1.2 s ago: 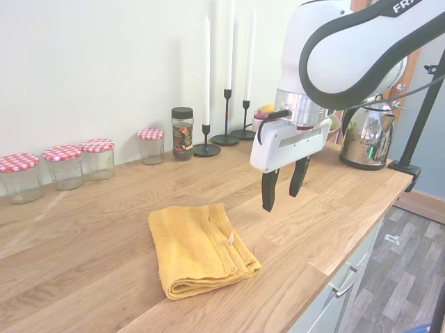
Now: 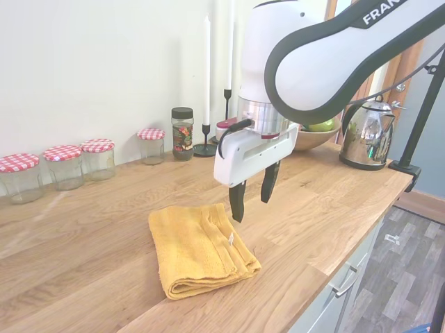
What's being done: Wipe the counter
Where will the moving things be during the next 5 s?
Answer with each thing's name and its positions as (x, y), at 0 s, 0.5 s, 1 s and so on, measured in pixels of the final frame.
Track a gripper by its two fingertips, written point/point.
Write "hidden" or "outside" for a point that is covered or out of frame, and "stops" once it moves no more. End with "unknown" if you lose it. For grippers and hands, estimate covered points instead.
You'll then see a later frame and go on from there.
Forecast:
yellow folded towel: (199, 250) (199, 250) (199, 250) (199, 250) (201, 248) (202, 248) (204, 247) (212, 239) (220, 229) (237, 213) (253, 197)
robot gripper: (238, 222)/(265, 203) (215, 232)/(243, 210) (191, 242)/(222, 217) (188, 246)/(219, 221) (190, 246)/(220, 222) (192, 247)/(216, 224) (194, 246)/(211, 226) (204, 237)/(211, 223) (213, 228)/(219, 215) (230, 211)/(237, 200) (248, 195)/(254, 185)

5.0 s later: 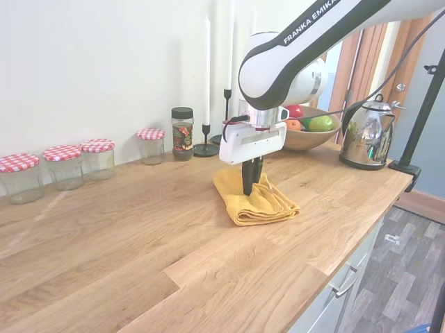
yellow folded towel: (253, 197) (275, 185) (294, 179) (272, 188) (240, 200) (200, 228) (167, 259) (162, 263) (164, 261) (168, 261) (176, 264)
robot gripper: (248, 195)/(254, 185) (269, 185)/(276, 177) (287, 179)/(295, 172) (266, 188)/(274, 179) (235, 200)/(242, 190) (193, 226)/(200, 214) (157, 255)/(164, 241) (151, 259)/(159, 243) (154, 257)/(167, 238) (159, 255)/(182, 232) (170, 254)/(202, 226)

